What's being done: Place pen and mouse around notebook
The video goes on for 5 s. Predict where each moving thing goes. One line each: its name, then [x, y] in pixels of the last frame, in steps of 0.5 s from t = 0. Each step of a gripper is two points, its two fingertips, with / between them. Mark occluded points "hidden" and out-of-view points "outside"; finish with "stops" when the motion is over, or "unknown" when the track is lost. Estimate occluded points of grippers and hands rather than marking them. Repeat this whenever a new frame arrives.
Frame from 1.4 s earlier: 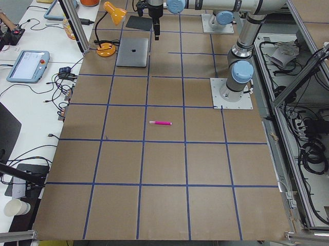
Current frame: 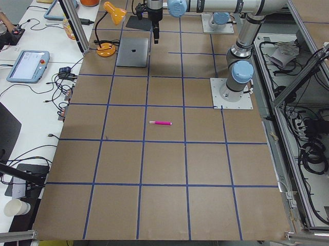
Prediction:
pink pen: [160, 123] [160, 123] [160, 123] [160, 123] [160, 123] [160, 122] [159, 118] [159, 110] [158, 87] [160, 74] [163, 63]
right gripper: [156, 44]/[156, 41] [156, 69]/[156, 65] [155, 94]/[155, 90] [157, 107]/[157, 102] [160, 119]/[160, 112] [162, 128]/[162, 121] [162, 122]/[162, 117] [163, 112]/[162, 108] [166, 88]/[163, 85] [167, 74]/[164, 72] [167, 61]/[164, 60]

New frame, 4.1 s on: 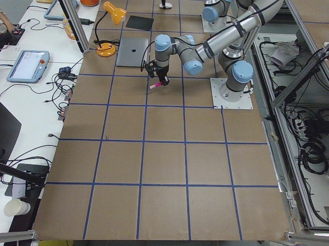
pink pen: [158, 84] [161, 73] [163, 61] [165, 53] stops
white computer mouse: [166, 6] [164, 4] [162, 3] [159, 3] [148, 9] [138, 14] [135, 18] [137, 20] stops
right gripper: [166, 85]/[163, 81] [167, 72]/[164, 70] [167, 59]/[164, 58] [167, 50]/[164, 50] [167, 50]/[162, 50] [166, 51]/[161, 50] [166, 46]/[162, 45] [167, 38]/[165, 38] [167, 35]/[165, 35] [165, 38]/[165, 36] [159, 40]/[159, 37]
left gripper: [164, 8]/[164, 4] [162, 6]/[162, 3] [161, 5]/[161, 1] [156, 6]/[156, 2] [146, 10]/[146, 7] [135, 15]/[136, 12] [132, 19]/[132, 15] [134, 21]/[135, 18] [135, 18]/[136, 14] [137, 8]/[138, 4] outside

